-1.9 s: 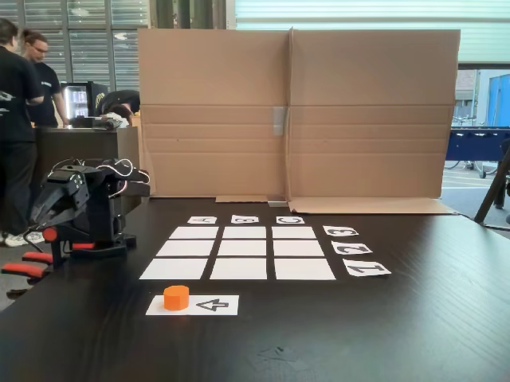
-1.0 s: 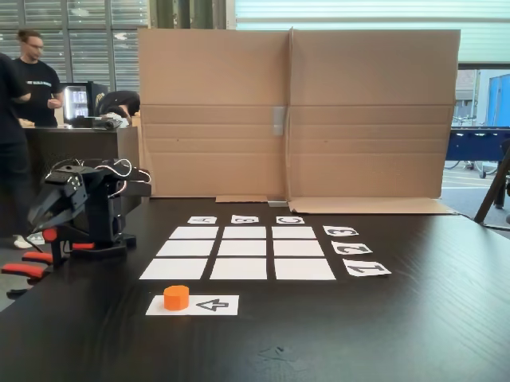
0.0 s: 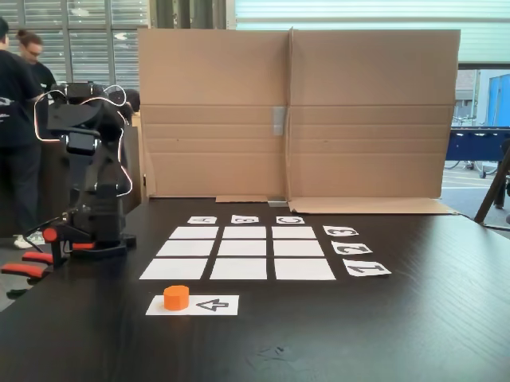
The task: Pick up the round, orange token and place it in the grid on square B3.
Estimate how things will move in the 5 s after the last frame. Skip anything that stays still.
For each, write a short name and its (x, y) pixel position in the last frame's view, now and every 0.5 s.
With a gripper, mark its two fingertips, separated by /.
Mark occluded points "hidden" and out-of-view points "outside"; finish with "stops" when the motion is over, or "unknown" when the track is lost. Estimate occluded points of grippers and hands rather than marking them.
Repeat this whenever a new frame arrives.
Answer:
orange token: (176, 298) (176, 298) (176, 298) (176, 298) (176, 298) (176, 298) (176, 298) (176, 298) (177, 299) (183, 290) (207, 247)
gripper: (73, 210)/(73, 210) (99, 227)/(102, 227) (116, 231)/(161, 234) (132, 243)/(185, 252) (139, 254)/(198, 262) (145, 271)/(208, 283) (151, 280)/(214, 295) (159, 285)/(219, 304) (169, 286)/(227, 302) (176, 300)/(186, 303) (201, 254)/(213, 252)

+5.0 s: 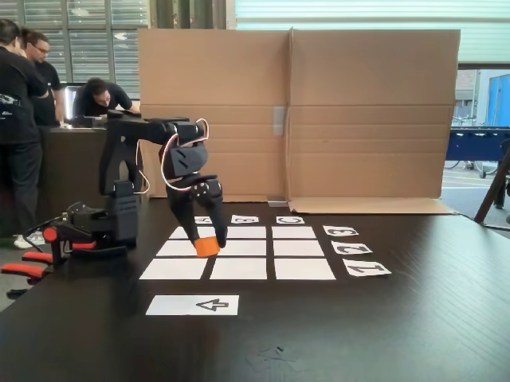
orange token: (207, 247) (224, 190) (222, 183) (227, 205) (233, 217) (239, 228) stops
gripper: (201, 254)/(213, 252) (218, 202)/(228, 197) (215, 191)/(223, 186) (222, 210)/(229, 206) (224, 227)/(232, 224) (231, 232)/(238, 229) (228, 234)/(242, 231) (215, 223)/(252, 213) (210, 208)/(245, 182) (200, 210)/(212, 191) (32, 234)/(32, 234)

